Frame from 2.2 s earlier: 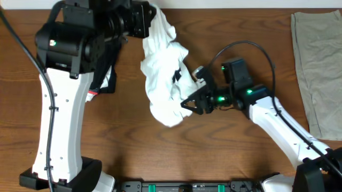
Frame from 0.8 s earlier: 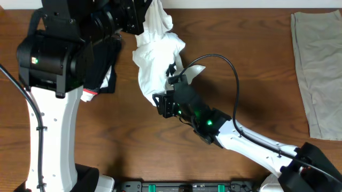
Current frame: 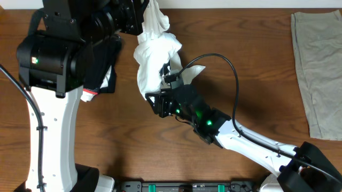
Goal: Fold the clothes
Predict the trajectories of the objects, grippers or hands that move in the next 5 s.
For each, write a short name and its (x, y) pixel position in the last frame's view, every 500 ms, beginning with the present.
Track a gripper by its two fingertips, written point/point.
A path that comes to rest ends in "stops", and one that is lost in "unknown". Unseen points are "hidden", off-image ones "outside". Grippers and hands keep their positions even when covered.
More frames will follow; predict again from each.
white Puma T-shirt: (159, 56) (156, 58) (162, 65) (172, 74) (173, 80) (174, 87) (174, 96) (174, 113) (173, 129) (171, 125) (171, 124)
robot's left gripper: outside outside (115, 8)/(116, 8) (87, 20)/(88, 20) (66, 37)/(67, 37) (44, 53)/(44, 53) outside outside outside outside outside/(1, 96)
robot's right gripper: (146, 95)/(156, 92) (149, 92)/(149, 92) (207, 83)/(207, 83) (263, 74)/(263, 74) (286, 59)/(286, 59) (316, 50)/(316, 50) outside outside outside outside outside

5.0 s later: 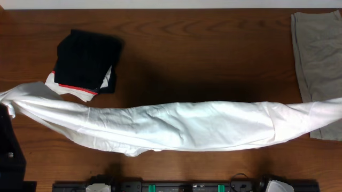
white Puma T-shirt: (171, 125) (186, 100) (203, 74) (209, 66) (208, 68) (208, 68) (208, 68) (208, 68) (208, 68) (209, 76) (211, 85)
robot's left gripper: outside/(1, 96) (29, 35)/(30, 35) outside (120, 6)/(139, 0) (126, 18)/(132, 17) (143, 44)/(144, 44) (152, 60)/(152, 60) (155, 87)/(155, 87) (154, 101)/(154, 101) (148, 115)/(149, 115) (139, 140)/(140, 140)
robot's right gripper: outside outside (326, 18)/(326, 18) (266, 18)/(290, 22) (264, 33)/(289, 37) (275, 59)/(275, 59) (260, 91)/(260, 91) (253, 99)/(253, 99) (251, 104)/(251, 104) (255, 115)/(255, 115) (262, 129)/(262, 129)

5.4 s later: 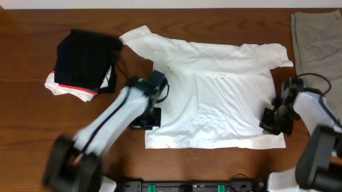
white Puma T-shirt: (212, 93) (212, 93) (212, 93) (211, 97) (208, 105) (207, 111) stops
robot's left gripper: (147, 128)/(147, 128) (157, 106)/(157, 106) (156, 121)/(156, 121) (155, 122)/(156, 122) (146, 140)/(146, 140) (146, 145)/(146, 145) (139, 108)/(149, 107) (124, 107)/(150, 101) stops
robot's right gripper: (264, 132)/(264, 132) (265, 116)/(265, 116) (256, 110)/(256, 110) (249, 116)/(249, 116) (248, 128)/(248, 128) (259, 138)/(259, 138) (248, 111)/(248, 111) (213, 107)/(220, 103) (207, 98)/(213, 93) (206, 101)/(212, 95) (204, 103)/(211, 96)

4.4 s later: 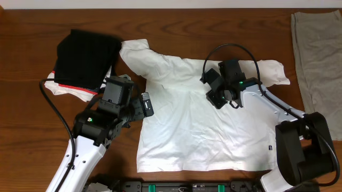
robot's right gripper: (207, 99)/(213, 93) (204, 104)/(211, 97) (205, 103)/(212, 97) (202, 101)/(209, 95) (202, 99)/(210, 92) (203, 98)/(211, 90) (205, 96)/(213, 89) (209, 95)/(214, 91) (211, 95)/(217, 90) (214, 93)/(215, 93) (212, 84)/(214, 83)

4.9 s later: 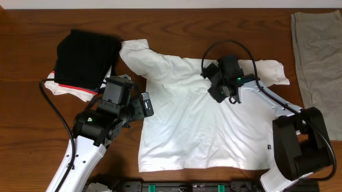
white Puma T-shirt: (207, 110) (207, 109) (207, 108) (207, 105) (207, 103) stops
robot's right gripper: (214, 88)/(214, 88) (213, 83)/(213, 83) (213, 69)/(213, 69) (223, 37)/(225, 36) (225, 40)/(226, 39) (233, 19)/(248, 14) (255, 48)/(270, 46) (241, 51)/(251, 48) (237, 54)/(244, 51) (236, 57)/(240, 56) (243, 50)/(243, 50)

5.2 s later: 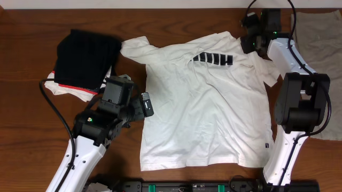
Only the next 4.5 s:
robot's right gripper: (245, 40)/(245, 40) (251, 33)/(251, 33) (257, 39)/(275, 36) (265, 55)/(273, 54) (258, 62)/(269, 60) (262, 60)/(262, 60) (268, 51)/(268, 51) (282, 33)/(282, 33) (274, 33)/(285, 33) (281, 42)/(290, 43)

